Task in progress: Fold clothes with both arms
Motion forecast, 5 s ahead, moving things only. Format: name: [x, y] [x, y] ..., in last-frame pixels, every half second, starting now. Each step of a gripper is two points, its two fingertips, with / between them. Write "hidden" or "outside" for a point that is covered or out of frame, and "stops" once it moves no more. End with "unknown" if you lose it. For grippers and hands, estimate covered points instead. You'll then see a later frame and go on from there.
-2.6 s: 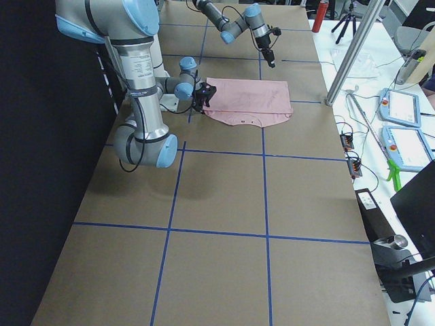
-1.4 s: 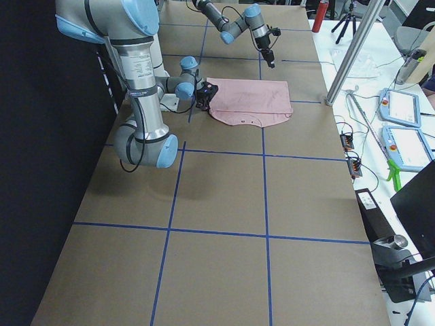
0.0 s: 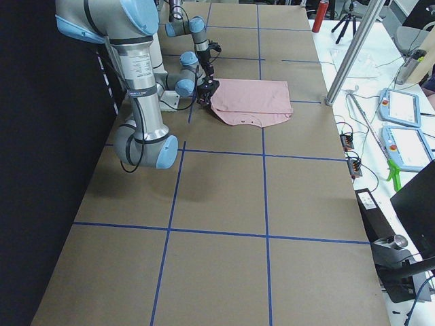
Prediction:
pink shirt: [249, 102] [249, 102] [249, 101] [249, 101] [250, 101] [252, 101] [255, 101] [258, 102] [260, 102] stops
robot's left gripper: [209, 77]/[212, 80] [207, 78]/[210, 81] [208, 80]/[209, 80] [207, 74]/[207, 74] [212, 60]/[212, 60] [241, 63]/[241, 63] [258, 68]/[258, 68] [282, 65]/[285, 68] [279, 52]/[282, 57] [276, 25]/[275, 31] [268, 4]/[265, 7]
robot's right gripper: [210, 105]/[210, 106] [210, 105]/[210, 105] [210, 105]/[210, 105] [210, 103]/[210, 103] [217, 96]/[217, 96] [250, 95]/[250, 95] [264, 97]/[264, 98] [288, 106]/[286, 109] [304, 114]/[301, 127] [312, 152]/[314, 169] [296, 177]/[300, 199]

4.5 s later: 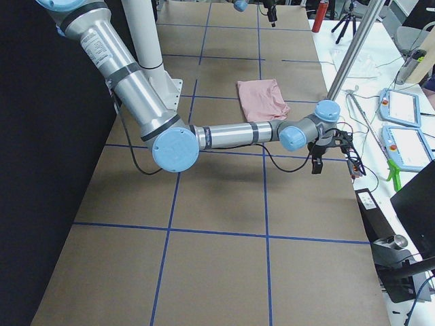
robot's left gripper: [276, 23]/[274, 28] [267, 3]/[264, 6] [257, 3]/[254, 6] [252, 3]/[250, 7] [250, 1]/[248, 6] outside outside outside outside outside outside
robot's right gripper: [312, 155]/[314, 172] [294, 178]/[298, 200] [276, 181]/[280, 204] [274, 181]/[277, 203] [271, 180]/[274, 202] [264, 188]/[267, 211] [262, 195]/[265, 218] stops

